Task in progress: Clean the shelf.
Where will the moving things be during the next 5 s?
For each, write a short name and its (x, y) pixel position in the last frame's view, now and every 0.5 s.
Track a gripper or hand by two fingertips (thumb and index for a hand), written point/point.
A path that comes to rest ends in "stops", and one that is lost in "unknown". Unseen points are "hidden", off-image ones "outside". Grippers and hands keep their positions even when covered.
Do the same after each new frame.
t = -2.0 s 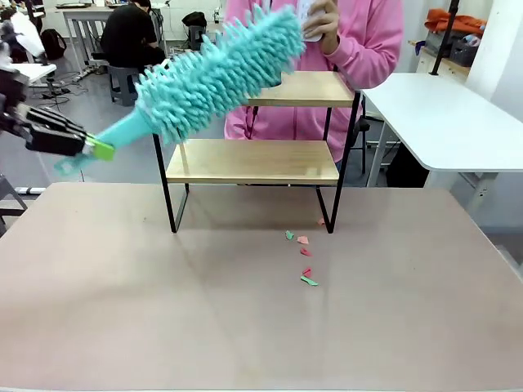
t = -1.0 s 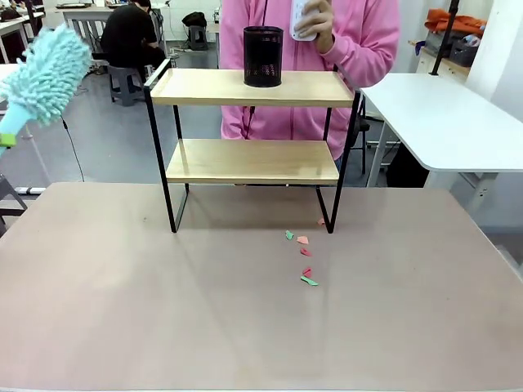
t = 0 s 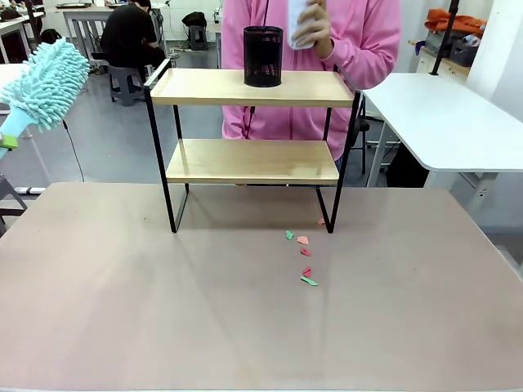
turquoise microfiber duster: (38, 95) (38, 94) (38, 94) (48, 62) (43, 34) (117, 122) (173, 207) (192, 249) (195, 257) (191, 251) (188, 247)
white power strip: (301, 20) (265, 107) (254, 137) (253, 140) (253, 140) hidden (253, 140) stops
person's hand: (307, 4)/(306, 2) (249, 91)/(264, 107) (242, 112)/(251, 123) outside (340, 172)/(344, 185) (338, 170)/(341, 184) (337, 169)/(340, 184) (337, 169)/(340, 184) outside outside outside
robot's left gripper: (15, 144)/(12, 147) (16, 144)/(12, 146) (16, 144)/(12, 146) (19, 131)/(16, 134) outside outside/(3, 201) (9, 218)/(18, 216) (34, 243)/(43, 241) (34, 247)/(43, 245) (28, 238)/(37, 236) (29, 239)/(38, 237)
robot's right gripper: outside outside outside outside outside outside (490, 193)/outside (380, 214)/(404, 197) (306, 229)/(312, 219) (282, 277)/(284, 272) (277, 274)/(277, 273)

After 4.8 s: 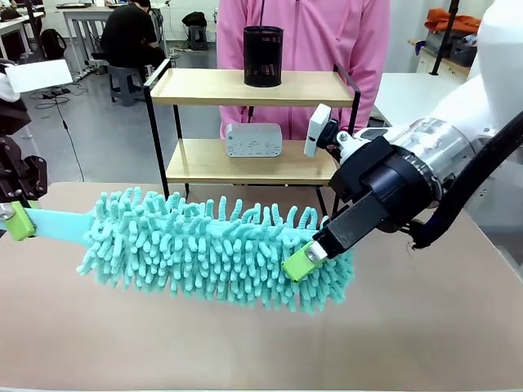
turquoise microfiber duster: (188, 247) (189, 248) (189, 251) (195, 255) (323, 243) (418, 145) (507, 20) (473, 138) (464, 165) stops
person's hand: outside outside outside outside (333, 167)/(336, 182) outside (333, 166)/(336, 181) (335, 164)/(337, 180) (375, 149)/(370, 163) (415, 133)/(404, 145) (415, 131)/(403, 143)
robot's left gripper: (28, 237)/(38, 235) (29, 240)/(38, 238) (16, 238)/(46, 233) outside/(48, 215) outside (17, 100)/(20, 128) (37, 103)/(37, 132) (31, 101)/(32, 130) stops
robot's right gripper: (275, 280)/(275, 279) (276, 272)/(276, 272) (277, 274)/(277, 274) (281, 276)/(281, 275) (390, 261)/(394, 258) outside outside (515, 178)/(519, 172) (499, 194)/(502, 187) (496, 191)/(499, 185) (498, 204)/(511, 171)

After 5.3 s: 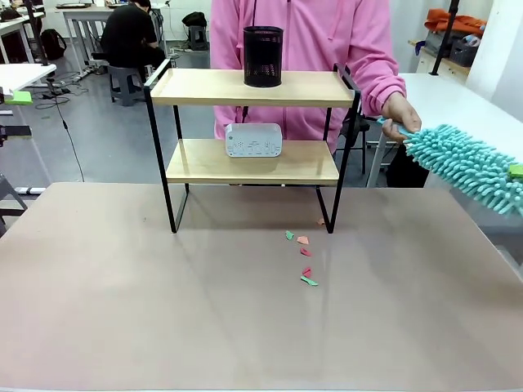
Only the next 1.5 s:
turquoise microfiber duster: (462, 166) (449, 119) (337, 29) (305, 22)
person's hand: (415, 130)/(403, 141) (397, 109)/(387, 123) (324, 59)/(314, 67) (305, 53)/(294, 59)
robot's right gripper: (496, 195)/(506, 172) (505, 189)/outside (472, 205)/(507, 159) (453, 209)/(483, 163)

